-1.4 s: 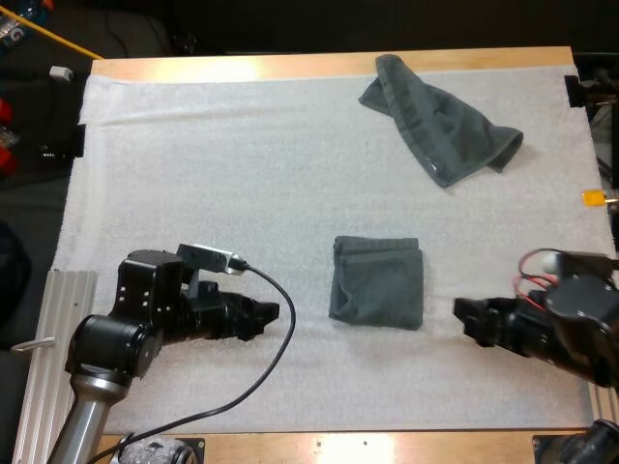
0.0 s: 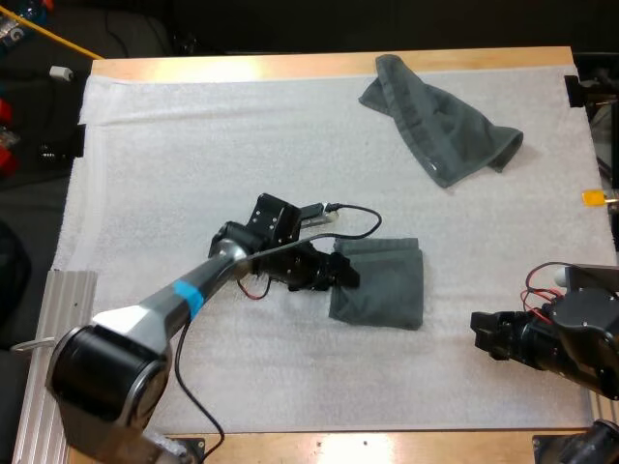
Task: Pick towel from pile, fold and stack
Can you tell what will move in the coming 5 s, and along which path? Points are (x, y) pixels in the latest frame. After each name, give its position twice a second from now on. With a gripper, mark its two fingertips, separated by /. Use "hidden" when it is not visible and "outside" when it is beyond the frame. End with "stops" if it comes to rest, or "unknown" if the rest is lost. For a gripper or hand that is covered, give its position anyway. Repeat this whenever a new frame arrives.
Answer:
folded dark gray towel: (377, 282) (382, 283) (334, 277) (219, 269) (172, 268) (164, 268) stops
robot's left gripper: (338, 283)/(367, 273) (362, 295)/(382, 290) (313, 278)/(315, 278) (191, 266)/(193, 266) (142, 267)/(145, 266) (96, 244)/(136, 235) (141, 257)/(176, 245) (144, 276)/(179, 265) (134, 280)/(170, 270) (121, 244)/(160, 234) (138, 236)/(181, 232)
robot's right gripper: (473, 320)/(515, 307) (477, 317)/(519, 305) (477, 317)/(519, 305) (477, 317)/(519, 305) (477, 317)/(519, 305) (477, 317)/(520, 305) (477, 318)/(519, 305) (477, 318)/(519, 305) (477, 318)/(519, 305) (475, 313)/(517, 301) (459, 293)/(500, 274)

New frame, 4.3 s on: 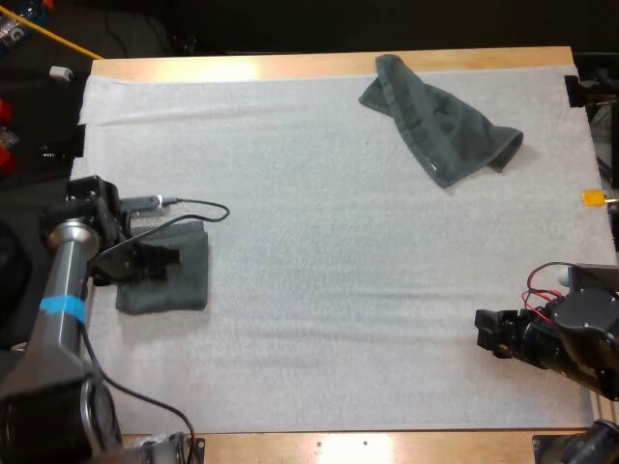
robot's left gripper: (130, 272)/(166, 262) (123, 234)/(166, 226) (148, 249)/(193, 248) (138, 259)/(184, 259) (121, 272)/(170, 273) (132, 338)/(179, 342) (126, 399)/(173, 404) (129, 402)/(176, 408) (109, 351)/(161, 360) (130, 333)/(178, 341) (143, 331)/(188, 338)
robot's right gripper: (477, 318)/(519, 305) (468, 303)/(509, 286) (461, 265)/(503, 248) (541, 236)/(588, 230) (578, 274)/outside (595, 332)/outside (603, 387)/outside (603, 390)/outside outside (602, 327)/outside (578, 327)/outside

